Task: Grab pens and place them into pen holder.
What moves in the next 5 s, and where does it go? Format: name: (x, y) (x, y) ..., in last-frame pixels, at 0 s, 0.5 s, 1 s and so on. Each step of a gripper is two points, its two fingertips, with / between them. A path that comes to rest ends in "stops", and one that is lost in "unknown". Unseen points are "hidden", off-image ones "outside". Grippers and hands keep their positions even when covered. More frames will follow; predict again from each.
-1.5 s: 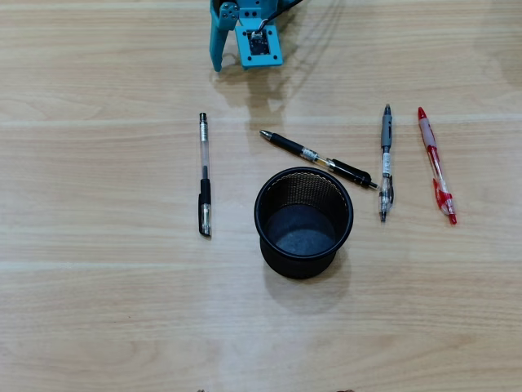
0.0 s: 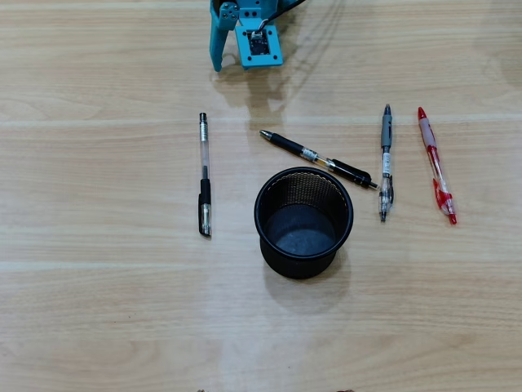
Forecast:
clear pen with black cap: (205, 176) (205, 176) (205, 176) (205, 176) (205, 176) (205, 176) (192, 171) (159, 158) (208, 157) (315, 213) (306, 226)
gripper: (246, 71)/(230, 73) (246, 71)/(230, 73) (246, 71)/(230, 73) (246, 71)/(230, 73) (241, 67)/(224, 68) (223, 135)/(188, 140) (216, 159)/(184, 163) (183, 155)/(179, 156) (197, 147)/(191, 146) (332, 220)/(326, 221) (316, 220)/(291, 223)

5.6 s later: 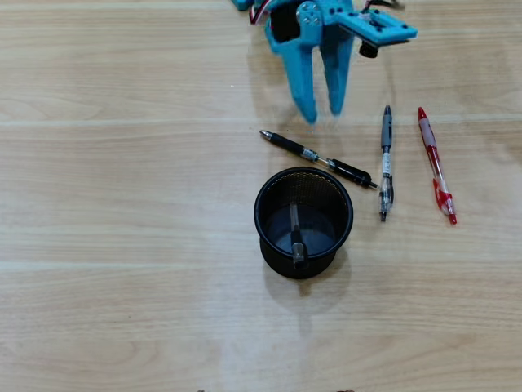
clear pen with black cap: (297, 235) (297, 235) (297, 235) (297, 235) (297, 235) (297, 235) (307, 233) (316, 231) stops
black retractable pen: (319, 159) (319, 159) (320, 155) (321, 149) (359, 90) (338, 193) (324, 211) (310, 230) (308, 234) stops
grey retractable pen: (387, 163) (387, 163) (392, 162) (402, 161) (403, 160) (403, 160) (403, 160) (403, 160) (403, 160) (408, 158) (385, 171)
red retractable pen: (437, 166) (437, 166) (437, 166) (437, 166) (437, 166) (437, 166) (437, 166) (437, 166) (437, 166) (452, 159) (460, 146)
gripper: (330, 116)/(317, 120) (315, 92)/(308, 104) (322, 130)/(315, 153) (321, 143)/(319, 147) (360, 98)/(356, 100) (347, 199)/(340, 201) (314, 216)/(303, 218) (357, 192)/(342, 196) (408, 124)/(392, 140) (402, 135)/(392, 144) (408, 159)/(404, 162)

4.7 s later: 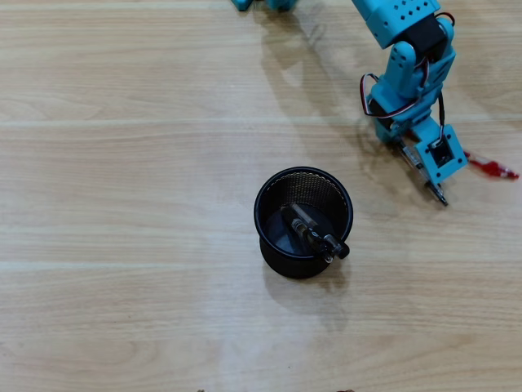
grey retractable pen: (412, 157) (366, 180) (321, 203) (276, 225) stops
red retractable pen: (462, 155) (459, 140) (456, 126) (453, 111) (453, 111) (453, 111) (462, 125) (464, 129) (464, 129) (456, 110) (447, 86)
gripper: (399, 137)/(395, 140) (373, 175)/(365, 177) (311, 218)/(303, 218) (318, 212)/(305, 213) (446, 70)/(459, 84) (434, 76)/(448, 91) (449, 100)/(461, 111) (453, 97)/(464, 109) (457, 111)/(470, 122) (451, 123)/(454, 127) (447, 96)/(445, 98)

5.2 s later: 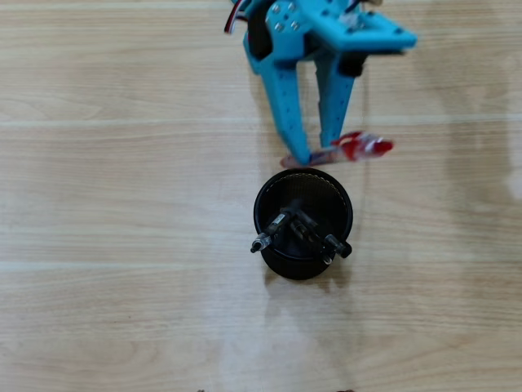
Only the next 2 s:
black retractable pen: (309, 237) (309, 237) (299, 242) stops
red retractable pen: (336, 153) (328, 203) (325, 212) (323, 219) (322, 226)
gripper: (333, 162)/(325, 163) (330, 209)/(323, 210) (329, 212)/(316, 214) (325, 107)/(317, 108) (294, 71)/(290, 77)

